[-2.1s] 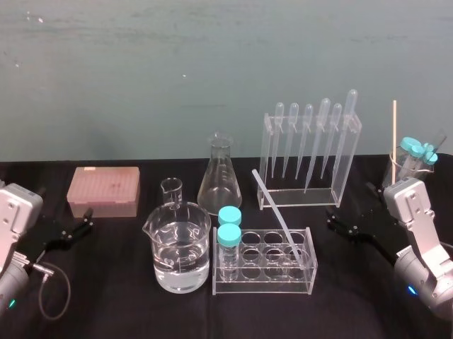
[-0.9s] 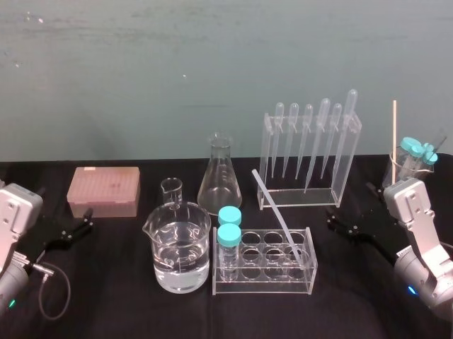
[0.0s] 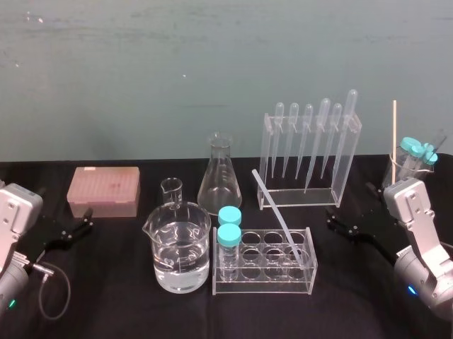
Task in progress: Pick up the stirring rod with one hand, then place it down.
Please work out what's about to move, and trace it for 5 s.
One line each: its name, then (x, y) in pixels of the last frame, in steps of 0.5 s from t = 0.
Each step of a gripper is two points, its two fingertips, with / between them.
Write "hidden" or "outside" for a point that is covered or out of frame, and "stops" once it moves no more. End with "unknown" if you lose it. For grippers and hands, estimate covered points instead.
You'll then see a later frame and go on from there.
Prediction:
translucent white stirring rod: (280, 219) (280, 219) (280, 219) (280, 219) (280, 219) (280, 219) (280, 219) (281, 217) (282, 207) (287, 167) (301, 147)
robot's right gripper: (329, 207)/(366, 187) (343, 161)/(388, 142) (279, 148)/(321, 118) (244, 183)/(277, 156) (242, 201)/(272, 178) (242, 201)/(272, 178) (249, 195)/(265, 182) (258, 191)/(261, 189) (260, 183)/(262, 181) (270, 131)/(273, 129) (290, 115)/(293, 112)

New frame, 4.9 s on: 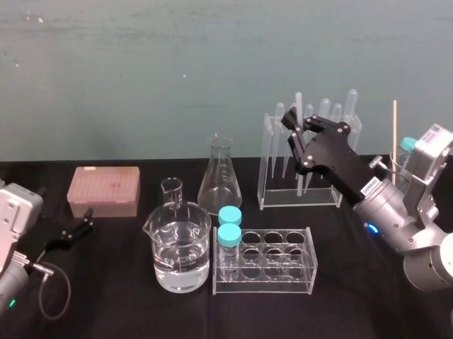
translucent white stirring rod: (300, 144) (306, 158) stops
robot's right gripper: (286, 115)/(289, 112) (293, 128)/(296, 126) stops

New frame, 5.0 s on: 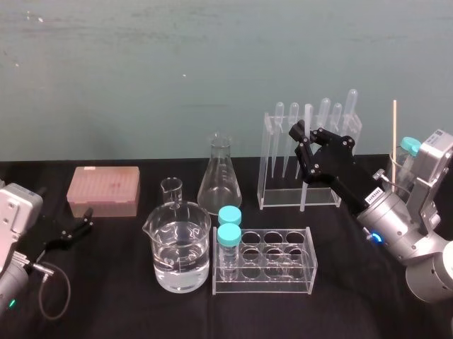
translucent white stirring rod: (306, 158) (304, 159) (300, 168) (293, 180) (288, 194) (285, 208) (285, 211) (281, 213) (280, 219) stops
robot's right gripper: (294, 127)/(297, 125) (292, 128)/(294, 126) (286, 137)/(289, 135) (277, 152)/(279, 149) (270, 166)/(273, 163) (265, 182)/(267, 180) (264, 184)/(266, 182) (259, 186)/(268, 177) (252, 192)/(274, 170) (254, 165)/(282, 138) (303, 143)/(340, 124)

